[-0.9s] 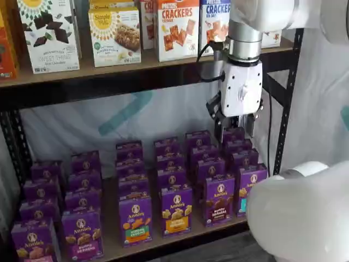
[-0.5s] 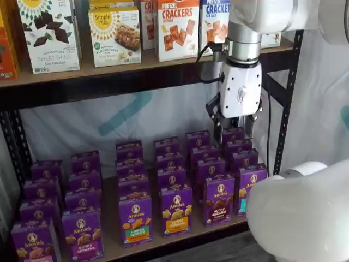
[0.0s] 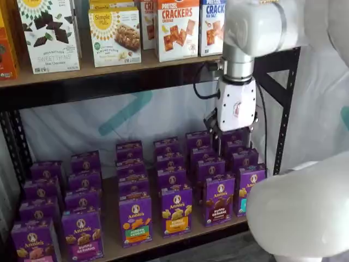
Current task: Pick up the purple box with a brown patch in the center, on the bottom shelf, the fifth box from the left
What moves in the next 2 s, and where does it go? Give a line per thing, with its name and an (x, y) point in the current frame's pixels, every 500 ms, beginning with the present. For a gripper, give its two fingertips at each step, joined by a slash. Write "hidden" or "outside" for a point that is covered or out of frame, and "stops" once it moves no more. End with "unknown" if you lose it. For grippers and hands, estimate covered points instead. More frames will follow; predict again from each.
robot gripper: (218, 157)/(248, 151) (214, 165)/(241, 160) (214, 176)/(239, 170) (214, 185)/(238, 180) (212, 193)/(235, 188)

